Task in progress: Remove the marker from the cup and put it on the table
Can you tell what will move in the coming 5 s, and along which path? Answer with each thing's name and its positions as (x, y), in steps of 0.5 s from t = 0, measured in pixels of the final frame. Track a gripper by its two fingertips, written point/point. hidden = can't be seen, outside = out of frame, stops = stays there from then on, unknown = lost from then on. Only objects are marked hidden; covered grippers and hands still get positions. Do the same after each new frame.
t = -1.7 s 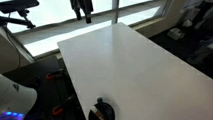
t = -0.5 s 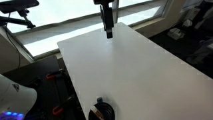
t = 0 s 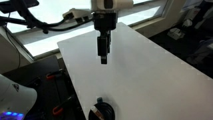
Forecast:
gripper: (105, 63)/(108, 53) (104, 64)/(107, 53) (106, 74)/(109, 62) (115, 94)/(120, 76) (115, 105)/(121, 86) (108, 107)/(116, 88) (103, 112)/(112, 93) (102, 112)/(111, 94) outside/(110, 102) outside/(104, 109) outside/(101, 111)

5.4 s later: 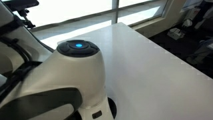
dark teal cup: (104, 109) hidden hidden (101, 108) (101, 108) hidden hidden hidden hidden (94, 107) (94, 107)
gripper: outside/(100, 114) outside/(100, 112) outside/(101, 107) (99, 119)/(104, 97) (95, 116)/(99, 101) outside/(96, 104) (90, 119)/(92, 112) (91, 117)/(91, 117) (91, 119)/(94, 106) (87, 118)/(92, 94) outside/(83, 98)

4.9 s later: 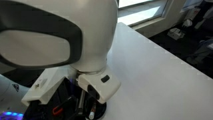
gripper: outside/(84, 97) outside/(80, 105) outside/(80, 112) outside/(86, 103) outside/(87, 102) outside/(87, 106) (86, 118)/(86, 114) (87, 118)/(86, 113) (97, 112)/(92, 95) (99, 113)/(92, 92) outside/(91, 98)

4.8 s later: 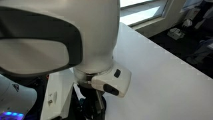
dark teal cup: (94, 107) (94, 107) (94, 106) (94, 103) stops
gripper: (98, 119)/(92, 95) outside/(91, 99) outside/(92, 100) (96, 118)/(92, 105) (95, 117)/(93, 110) outside/(91, 106) outside/(89, 102) (98, 114)/(90, 93) (97, 111)/(88, 93) (92, 109)/(88, 100) (91, 107)/(89, 103)

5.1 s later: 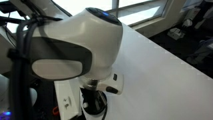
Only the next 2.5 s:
brown and white marker: (93, 105) (93, 96) (94, 87) (97, 78) (100, 68) (103, 61)
gripper: (90, 107)/(89, 103) (86, 106)/(84, 101) (90, 89)/(87, 85) (90, 70)/(88, 68) (101, 55)/(99, 53) (99, 65)/(97, 63)

